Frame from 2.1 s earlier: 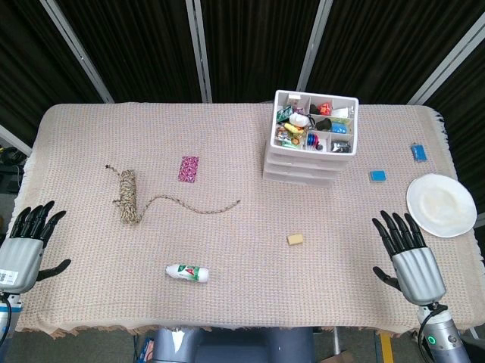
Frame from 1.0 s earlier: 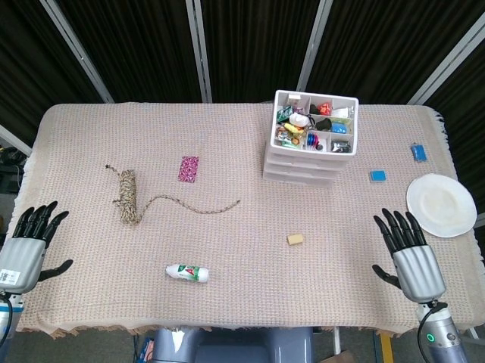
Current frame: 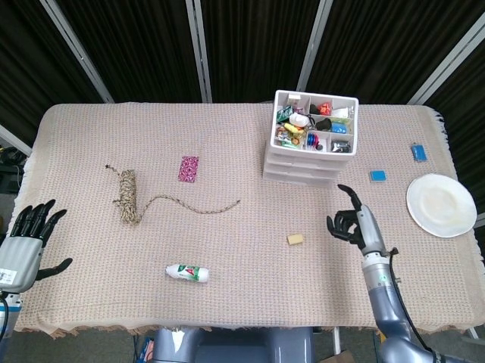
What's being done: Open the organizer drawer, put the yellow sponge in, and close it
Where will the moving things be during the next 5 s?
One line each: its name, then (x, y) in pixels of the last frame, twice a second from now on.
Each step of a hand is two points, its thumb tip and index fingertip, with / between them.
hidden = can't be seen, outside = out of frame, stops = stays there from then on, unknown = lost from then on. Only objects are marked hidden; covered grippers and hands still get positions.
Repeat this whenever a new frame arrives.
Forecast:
right robot hand: (329, 217)/(339, 185) (286, 209)/(294, 183) (275, 197)/(284, 174) (283, 183)/(289, 166) (291, 178)/(296, 163) (292, 177)/(297, 163) (290, 176)/(293, 165) (291, 183)/(293, 172) (293, 192)/(295, 178) (297, 191)/(301, 169) (307, 184)/(311, 162)

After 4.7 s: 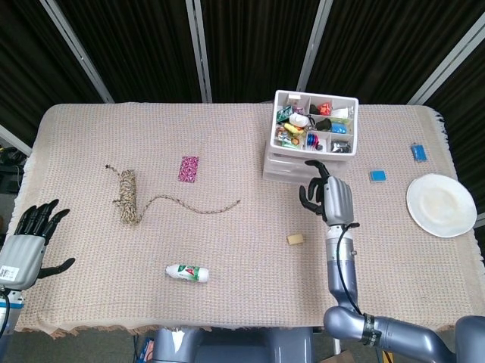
clear plastic organizer drawer: (308, 162) (308, 162) (308, 162) (309, 166) (309, 174) (309, 178) stops
right robot hand: (302, 187)/(306, 163) (311, 181)/(314, 161) (316, 180)/(318, 165) (320, 185)/(321, 173) (321, 195)/(322, 185) (321, 203)/(321, 192) (321, 214)/(325, 192) (319, 231)/(328, 198) (314, 258)/(317, 227) (313, 256)/(316, 231) (309, 253)/(312, 233)

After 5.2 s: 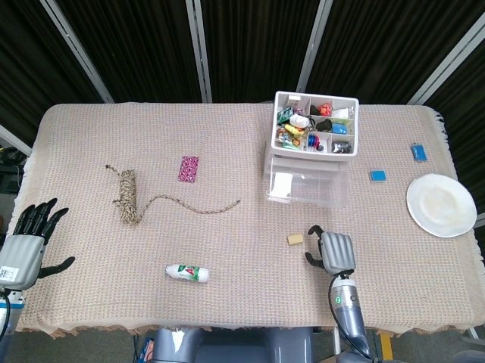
yellow sponge: (296, 239) (296, 239) (295, 241) (293, 241) (295, 234) (312, 200) (324, 173) (325, 190) (325, 200) stops
right robot hand: (307, 253)/(309, 233) (302, 250)/(304, 230) (299, 249)/(301, 234) (296, 248)/(298, 236) (298, 241)/(301, 229) (314, 208)/(319, 194) (328, 182)/(333, 166) (323, 189)/(328, 165) (324, 217)/(319, 187) (328, 247)/(314, 218) (321, 247)/(306, 221)

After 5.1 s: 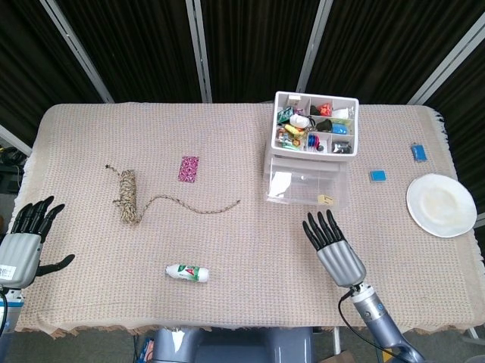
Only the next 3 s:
yellow sponge: (325, 200) (328, 194) (326, 184) (326, 177) hidden hidden hidden
clear plastic organizer drawer: (307, 182) (309, 180) (308, 173) (307, 165) (307, 159) stops
right robot hand: (318, 247)/(304, 222) (314, 237)/(300, 209) (309, 224)/(297, 196) (309, 210)/(299, 182) (312, 204)/(304, 174) (317, 213)/(306, 180) (349, 248)/(349, 198)

